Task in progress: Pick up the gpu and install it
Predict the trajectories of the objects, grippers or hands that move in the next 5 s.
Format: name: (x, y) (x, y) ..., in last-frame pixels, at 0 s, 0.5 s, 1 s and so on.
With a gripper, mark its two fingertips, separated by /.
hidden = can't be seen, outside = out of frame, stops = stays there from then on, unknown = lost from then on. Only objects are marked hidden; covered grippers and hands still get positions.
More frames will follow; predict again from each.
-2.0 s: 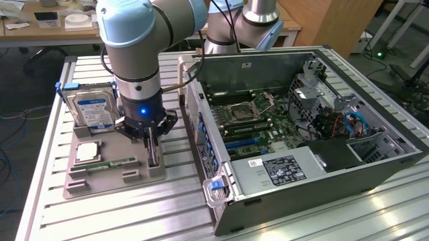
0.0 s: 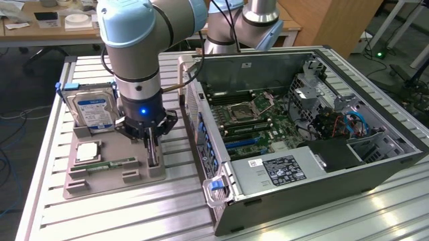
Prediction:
black graphics card: (151, 143) (151, 140) (150, 137) (150, 133) (149, 128) (148, 122) (147, 116) (145, 110) (144, 103) (143, 97) (142, 88)
gripper: (156, 144)/(148, 146) (156, 143)/(148, 144) (155, 139)/(147, 140) (154, 134)/(146, 135) (154, 129)/(145, 130) (153, 124)/(144, 125) (152, 118)/(143, 119) (151, 112)/(142, 113) (150, 106)/(141, 107) (149, 99)/(140, 100) (148, 91)/(138, 92)

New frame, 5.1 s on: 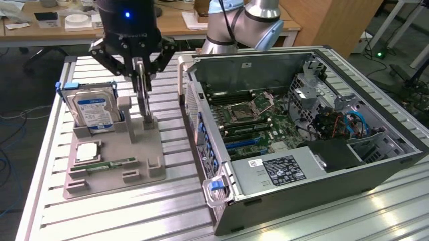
black graphics card: (142, 86) (141, 78) (140, 74) (140, 73) (147, 73) (154, 72) (160, 72) (166, 72) (171, 71) (175, 71) (180, 71)
gripper: (148, 90)/(138, 91) (147, 82)/(137, 83) (147, 78)/(136, 79) (147, 78)/(136, 79) (152, 78)/(141, 79) (158, 78)/(147, 78) (165, 77)/(155, 78) (171, 76)/(161, 77) (175, 76)/(166, 77) (179, 76)/(169, 77) (182, 76)/(173, 77)

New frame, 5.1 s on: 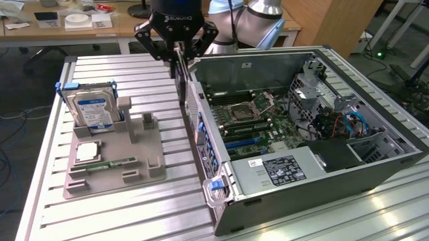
black graphics card: (181, 71) (185, 70) (189, 70) (193, 70) (198, 70) (206, 70) (212, 70) (217, 70) (221, 70) (226, 70) (230, 70)
gripper: (183, 76)/(173, 76) (187, 75)/(177, 76) (190, 75)/(181, 76) (194, 75)/(185, 76) (200, 75)/(190, 75) (207, 74)/(197, 75) (211, 74)/(202, 74) (215, 73)/(206, 74) (219, 73)/(210, 74) (224, 73)/(215, 73) (228, 72)/(220, 73)

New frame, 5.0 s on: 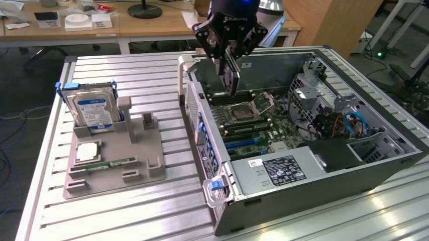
black graphics card: (230, 70) (235, 69) (239, 69) (244, 69) (247, 69) (251, 69) (255, 69) (259, 68) (263, 68) (268, 68) (272, 68)
gripper: (228, 72)/(220, 73) (233, 72)/(225, 73) (237, 72)/(228, 72) (240, 71)/(232, 72) (243, 71)/(235, 72) (246, 71)/(238, 72) (250, 71)/(242, 71) (254, 70)/(246, 71) (258, 70)/(250, 71) (262, 70)/(255, 70) (267, 69)/(259, 70)

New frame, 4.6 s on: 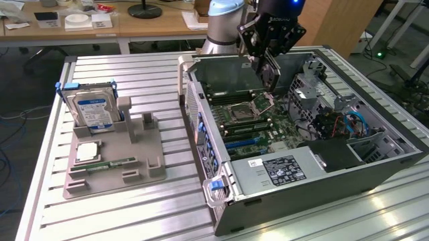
black graphics card: (269, 68) (273, 68) (278, 68) (282, 68) (286, 68) stops
gripper: (263, 70)/(255, 70) (268, 69)/(260, 70) (271, 69)/(264, 70) (275, 69)/(268, 69) (280, 68)/(273, 69) stops

